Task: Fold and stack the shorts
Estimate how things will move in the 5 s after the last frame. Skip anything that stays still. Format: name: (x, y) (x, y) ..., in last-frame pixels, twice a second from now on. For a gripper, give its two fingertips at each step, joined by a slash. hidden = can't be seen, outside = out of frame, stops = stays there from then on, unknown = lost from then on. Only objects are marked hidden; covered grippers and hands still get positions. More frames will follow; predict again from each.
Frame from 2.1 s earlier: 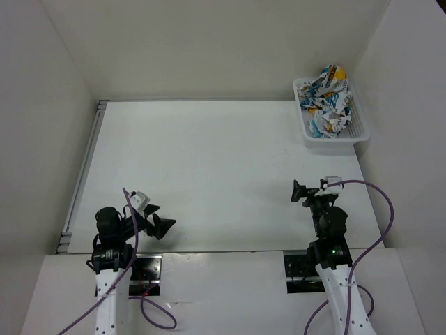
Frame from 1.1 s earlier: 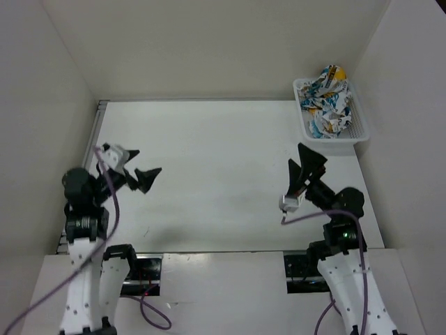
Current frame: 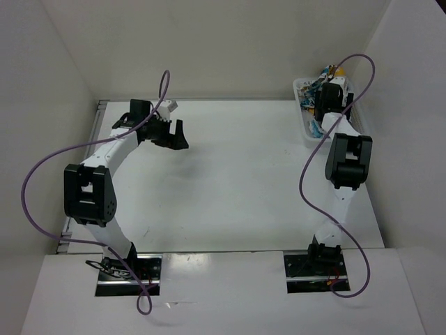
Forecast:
white, teal and yellow patterned shorts: (327, 102) (326, 101) (321, 90) (295, 71) (237, 177) (237, 178) (229, 180) (213, 184) (208, 186) stops
robot's left gripper: (172, 142)/(188, 146) (178, 150)/(193, 154) (174, 144)/(190, 149) (151, 119)/(172, 128) (117, 126)/(143, 131) (173, 152)/(190, 158) (186, 163)/(194, 167) (164, 189)/(164, 189) (162, 147)/(180, 152) (163, 155)/(180, 158) (172, 163)/(172, 163)
robot's right gripper: (325, 111)/(346, 113) (330, 121)/(330, 121) (341, 78)/(341, 78) outside (185, 103)/(204, 89) (262, 157)/(276, 144) (277, 196)/(285, 181) (258, 185)/(258, 185) (252, 158)/(257, 149) (260, 181)/(268, 168) (248, 168)/(260, 159)

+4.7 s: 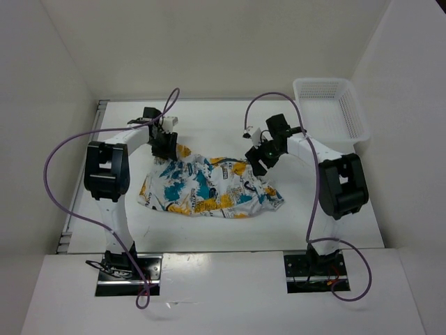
white, teal and yellow patterned shorts: (208, 186) (206, 182) (185, 102) (198, 128) (212, 161) (217, 170) (219, 171) (218, 172) (215, 174) (209, 182) (206, 189)
robot's left gripper: (169, 159)/(177, 160) (171, 164)/(171, 164) (142, 83)/(142, 83) (151, 154)/(162, 157) (141, 183)/(157, 187) (155, 207)/(170, 216) (154, 210)/(166, 220) (162, 183)/(179, 194) (160, 184)/(175, 191) (140, 206)/(157, 213) (150, 130)/(172, 135)
robot's right gripper: (254, 175)/(263, 164) (252, 163)/(252, 163) (248, 71)/(248, 71) (243, 149)/(244, 149) (272, 195)/(272, 195) (285, 212)/(284, 202) (253, 171)/(256, 164) (250, 206)/(250, 204) (264, 218)/(263, 216) (250, 241)/(250, 240) (231, 159)/(233, 152)

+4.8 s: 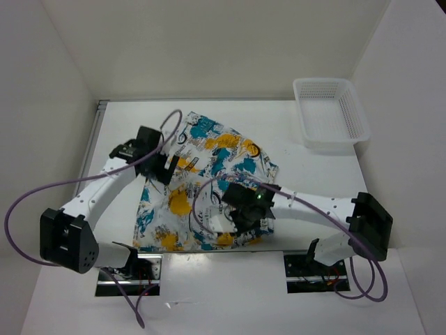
white, teal and yellow patterned shorts: (206, 188) (206, 189) (206, 189) (206, 190) (206, 190) (210, 180) (213, 167) (213, 175) (215, 193) (215, 201) (216, 210)
robot's left gripper: (148, 173)/(168, 181) (152, 145)/(170, 146) (151, 156)/(161, 157) (166, 106)/(185, 111) (179, 119)/(195, 123) (193, 118)/(193, 118) (170, 88)/(170, 88) (167, 123)/(167, 123) (159, 173)/(159, 173) (156, 194)/(156, 194) (149, 217)/(164, 223)
robot's right gripper: (245, 228)/(244, 224) (256, 140)/(265, 134) (263, 163)/(272, 158) (265, 166)/(273, 160) (265, 166)/(273, 159) (270, 160)/(270, 160) (273, 126)/(273, 126) (271, 150)/(271, 150) (274, 174)/(274, 174) (279, 189)/(279, 189) (281, 225)/(274, 215)

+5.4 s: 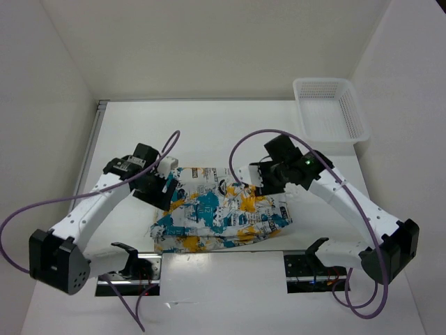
white, teal and yellow patterned shorts: (217, 210) (217, 208) (216, 189) (214, 171) (213, 161) (213, 161) (214, 163) (214, 169) (214, 174) (218, 177) (220, 178)
robot's left gripper: (152, 201)/(169, 209) (171, 191)/(182, 197) (171, 146)/(184, 149) (151, 158)/(166, 161) (150, 170)/(164, 169) (158, 179)/(162, 179) (160, 175)/(160, 175) (155, 178)/(155, 178) (154, 200)/(154, 200) (152, 209)/(156, 209) (152, 164)/(163, 165)
robot's right gripper: (265, 189)/(262, 175) (246, 200)/(247, 196) (240, 142)/(244, 137) (242, 132)/(256, 123) (268, 169)/(281, 164) (269, 175)/(280, 170) (272, 178)/(272, 178) (274, 168)/(274, 168) (280, 166)/(280, 166) (283, 198)/(287, 193) (279, 136)/(290, 123)

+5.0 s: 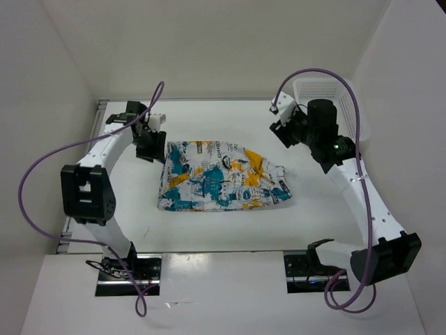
white, teal and yellow patterned shorts: (220, 178) (220, 178) (217, 175) (213, 171) stops
robot's left gripper: (154, 161)/(165, 163) (179, 157)/(187, 159) (161, 150)/(170, 152) (154, 144)/(165, 147) (163, 168)/(171, 168) (160, 175)/(168, 174) (165, 175)/(166, 175) (163, 173)/(163, 173) (156, 169)/(156, 169) (149, 164)/(158, 164) (198, 138)/(209, 143)
robot's right gripper: (276, 133)/(286, 121) (258, 164)/(258, 164) (264, 156)/(264, 156) (263, 134)/(263, 134) (261, 140)/(261, 140) (265, 165)/(265, 165) (266, 169)/(266, 169) (266, 170)/(266, 170) (266, 170)/(266, 170) (255, 156)/(266, 149) (270, 174)/(285, 174)

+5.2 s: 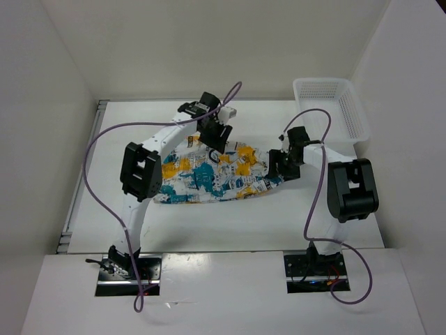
white, teal and yellow patterned shorts: (212, 170) (212, 170) (216, 163) (235, 149) (239, 143) (232, 145) (226, 147) (223, 147) (219, 148) stops
robot's left gripper: (213, 147)/(223, 152) (217, 156)/(227, 162) (211, 159)/(222, 165) (203, 151)/(215, 157) (194, 155)/(206, 160) (186, 154)/(197, 157) (196, 155)/(198, 156) (193, 155)/(197, 155) (169, 148)/(181, 149) (183, 131)/(198, 134) (191, 142)/(205, 145)
robot's right gripper: (268, 179)/(283, 180) (272, 177)/(272, 177) (266, 155)/(266, 155) (291, 132)/(291, 132) (277, 118)/(277, 118) (252, 124)/(252, 124) (222, 130)/(222, 130) (201, 150)/(203, 148) (177, 151)/(184, 140) (235, 155)/(244, 143) (242, 157)/(251, 146)

